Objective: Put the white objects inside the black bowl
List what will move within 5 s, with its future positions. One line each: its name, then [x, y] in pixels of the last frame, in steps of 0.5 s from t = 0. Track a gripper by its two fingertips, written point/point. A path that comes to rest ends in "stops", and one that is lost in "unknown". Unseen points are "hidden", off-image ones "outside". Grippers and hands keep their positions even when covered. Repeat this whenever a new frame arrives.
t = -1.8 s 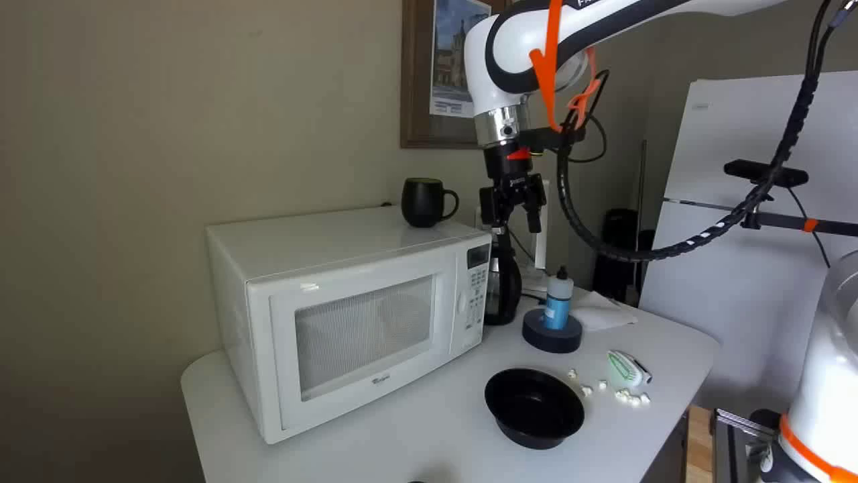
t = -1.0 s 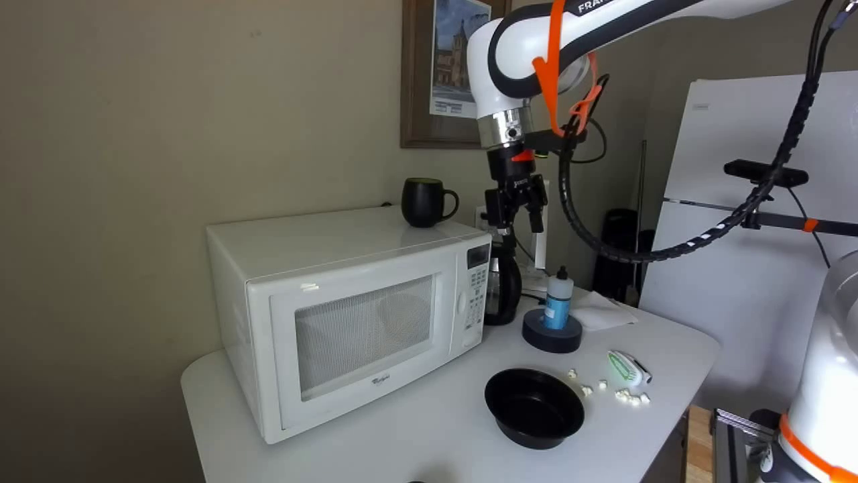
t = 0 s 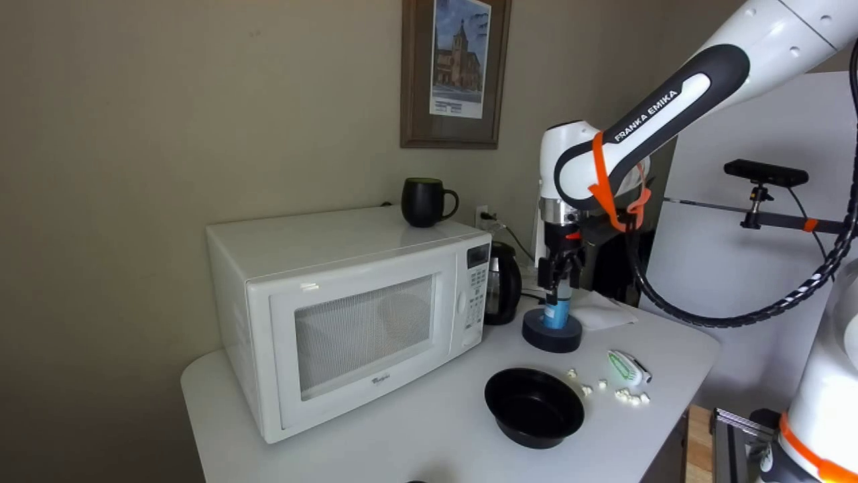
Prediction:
white popcorn piece: [572, 373] [572, 373] [572, 373] [572, 373] [572, 373] [572, 373] [572, 373] [576, 371] [574, 364] [563, 368] [550, 374]
gripper: [574, 288]/[553, 304] [589, 303]/[564, 317] [598, 317]/[577, 330] [603, 333]/[582, 343] [599, 352]/[577, 362] [585, 369]/[569, 378] [572, 372]/[563, 376] [570, 371]/[569, 372] [569, 361]/[568, 362] [542, 367]/[542, 367] [527, 376]/[527, 377]

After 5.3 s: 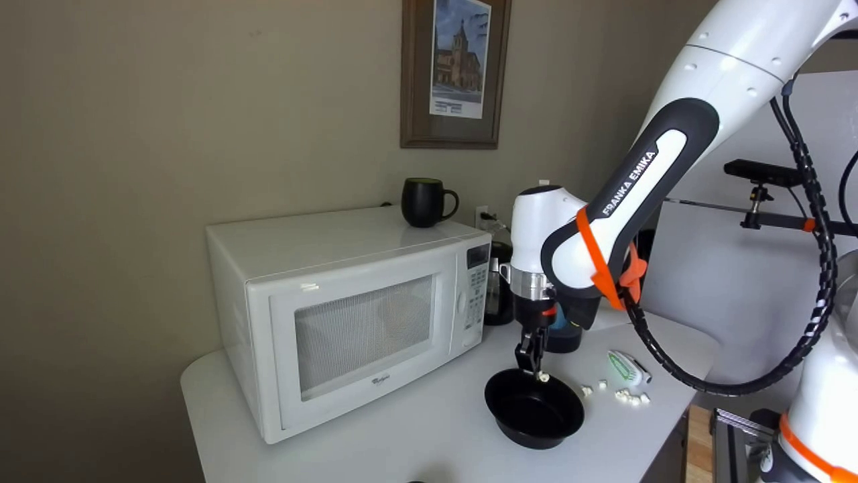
white popcorn piece: [543, 377] [549, 385] [536, 407] stops
gripper: [533, 375]/[530, 382] [549, 370]/[539, 392] [556, 365]/[544, 392] [596, 344]/[586, 364] [615, 345]/[616, 367] [613, 352]/[623, 373] [596, 364]/[612, 387] [587, 380]/[599, 401] [584, 388]/[589, 399] [582, 389]/[586, 397] [576, 388]/[580, 396]

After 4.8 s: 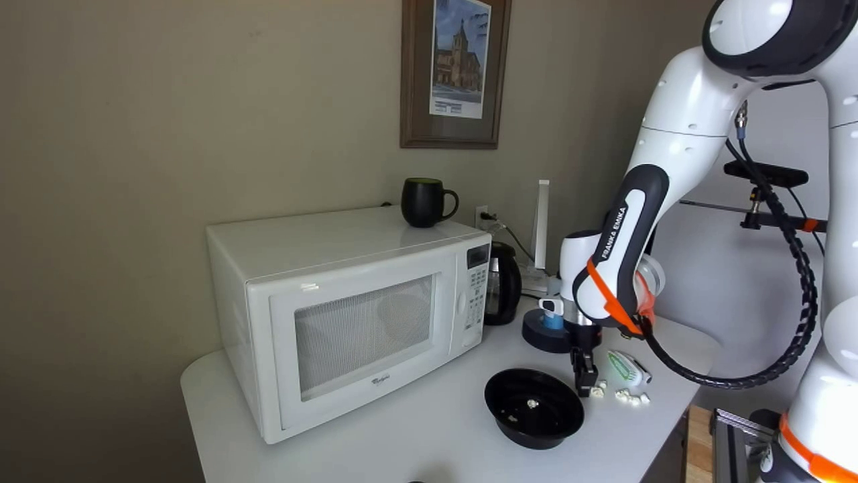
gripper: [580, 389]/[583, 396] [577, 381]/[584, 398] [587, 373]/[598, 397] [591, 383]/[597, 397] [592, 386]/[595, 392] [577, 380]/[580, 385] [582, 376]/[591, 390] [593, 376]/[600, 387] [599, 380]/[606, 391] stops

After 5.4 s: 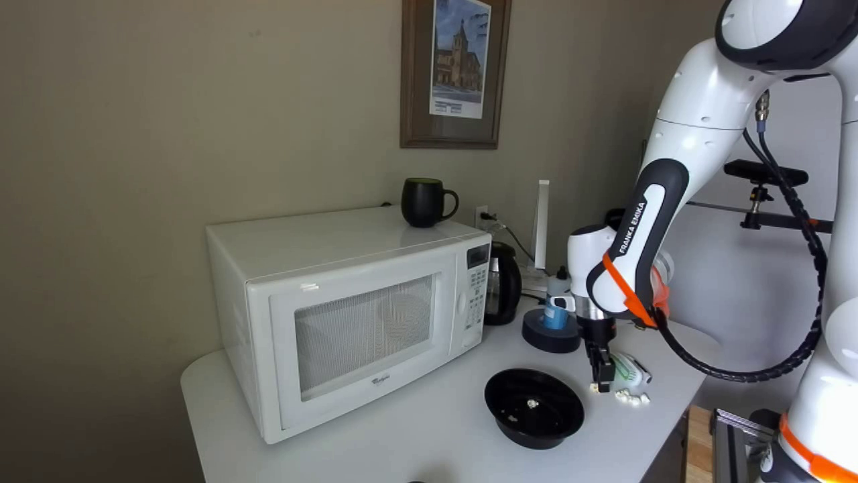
white popcorn piece: [595, 386] [595, 386] [595, 385] [591, 382] [566, 371] [542, 368] [535, 391] [524, 411] stops
gripper: [598, 381]/[604, 391] [596, 380]/[601, 391] [597, 385]/[599, 389] [596, 385]/[597, 387] [569, 361]/[570, 364] [542, 368]/[544, 370] [538, 381]/[548, 390] [528, 367]/[554, 391] [561, 329]/[576, 353] [605, 339]/[608, 360] [604, 370]/[605, 391]

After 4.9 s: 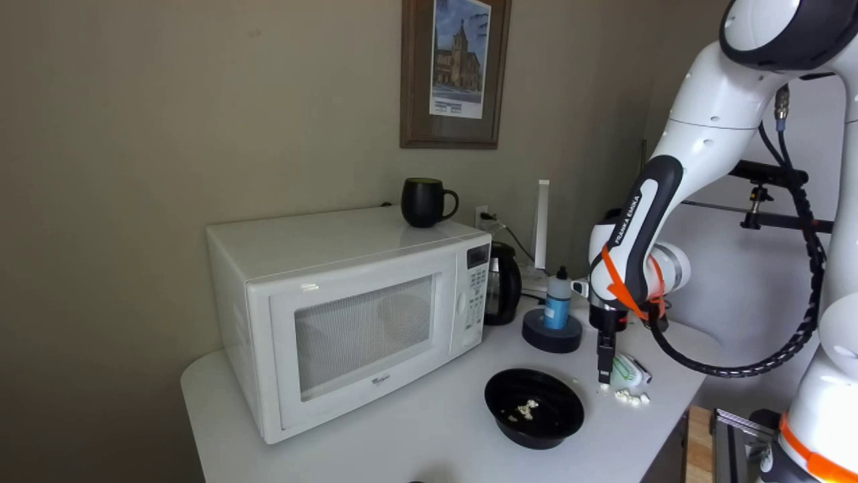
gripper: [604, 361]/[604, 382] [604, 381]/[608, 402] [603, 382]/[606, 398] [603, 384]/[604, 388] [597, 380]/[599, 387] [587, 378]/[588, 382] [590, 368]/[596, 386] [598, 375]/[603, 388] [602, 382]/[604, 387] [602, 383]/[603, 386] [594, 379]/[596, 381]

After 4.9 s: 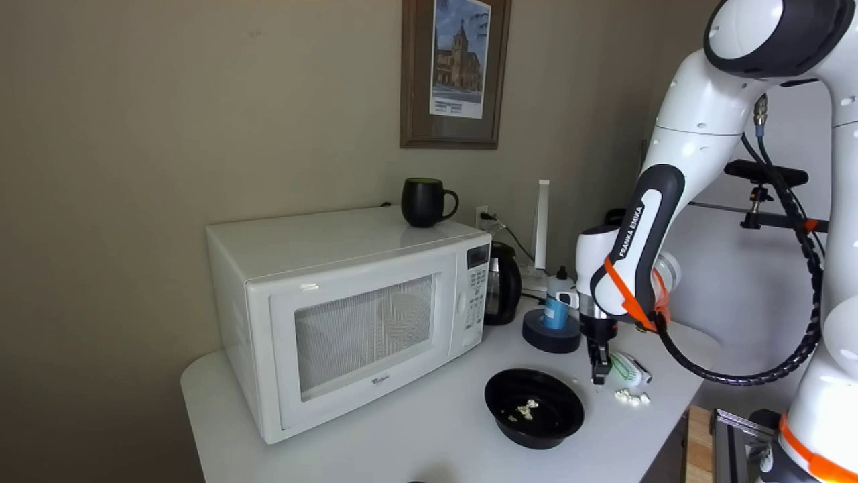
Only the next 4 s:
white popcorn piece: hidden [571, 362] [541, 364] [532, 378] [539, 396] [557, 405] [551, 419] [543, 426] [544, 425]
gripper: [597, 380]/[598, 383] [571, 363]/[573, 366] [535, 356]/[537, 359] [521, 383]/[527, 390] [514, 380]/[538, 406] [532, 378]/[563, 408] [551, 383]/[584, 409] [558, 383]/[592, 407] [553, 357]/[584, 378]

